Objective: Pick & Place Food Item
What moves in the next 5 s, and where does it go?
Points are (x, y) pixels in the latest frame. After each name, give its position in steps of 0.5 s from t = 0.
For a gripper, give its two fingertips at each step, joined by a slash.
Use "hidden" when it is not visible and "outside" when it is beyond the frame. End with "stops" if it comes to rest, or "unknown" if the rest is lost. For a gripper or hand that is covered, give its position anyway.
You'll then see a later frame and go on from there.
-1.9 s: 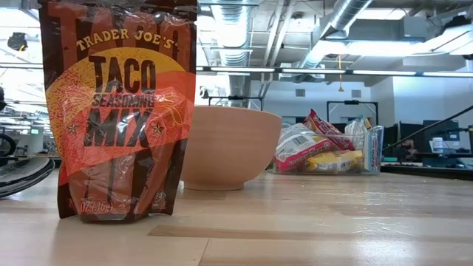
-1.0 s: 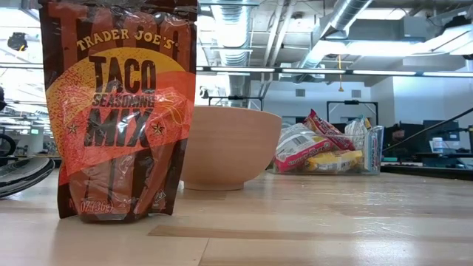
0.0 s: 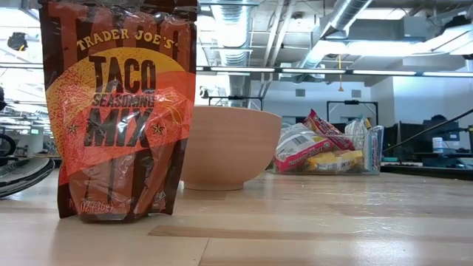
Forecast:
robot's right gripper: outside outside outside outside outside outside outside/(296, 4) outside/(297, 7) (298, 2)/(293, 18) stops

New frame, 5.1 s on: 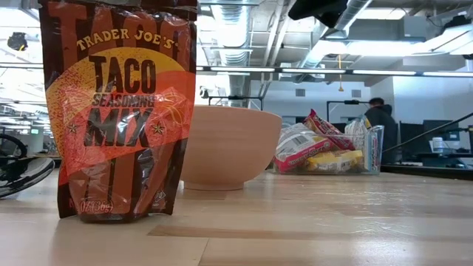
taco seasoning mix packet: (118, 106) (118, 106) (118, 106) (118, 106) (118, 106) (118, 106) (118, 106) (118, 106) (120, 106) (129, 109) (141, 112)
robot's left gripper: outside outside outside outside outside outside outside outside (96, 27)/outside (132, 67)/(111, 33) (140, 79)/(126, 56)
robot's right gripper: (295, 3)/(292, 19) (285, 16)/(284, 29) (285, 17)/(283, 30) (284, 16)/(282, 30) (283, 16)/(282, 29) (283, 16)/(282, 29) (283, 16)/(282, 29) (283, 16)/(282, 29) (281, 18)/(280, 31) stops

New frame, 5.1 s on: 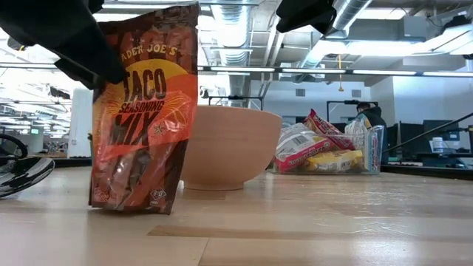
taco seasoning mix packet: (143, 112) (149, 115) (182, 67) (219, 2) (236, 5) (270, 13) (294, 9) (292, 20) (293, 19) (313, 12) (334, 5)
robot's left gripper: (140, 78)/(127, 57) (137, 69)/(133, 63) (146, 60)/(146, 60) outside outside outside outside outside outside outside outside
robot's right gripper: (280, 19)/(279, 31) (280, 19)/(279, 31) (280, 19)/(279, 31) (282, 3)/(281, 16) (283, 1)/(282, 15) outside/(283, 11) outside/(281, 1) outside outside outside outside

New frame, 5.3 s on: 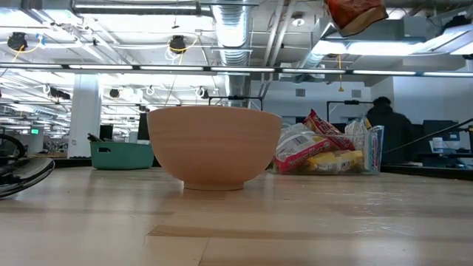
taco seasoning mix packet: (347, 0) (360, 0) (372, 0) hidden hidden hidden hidden hidden hidden hidden hidden

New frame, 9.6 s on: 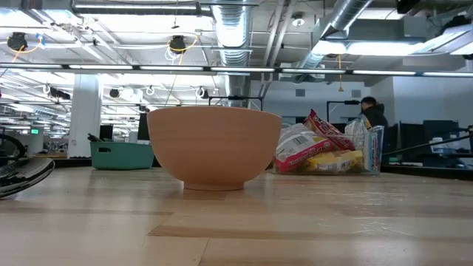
robot's right gripper: outside outside outside outside (370, 9)/(370, 9) (370, 10)/(370, 10) (370, 10)/(370, 10) (371, 14)/(371, 14) (372, 17)/(372, 17) stops

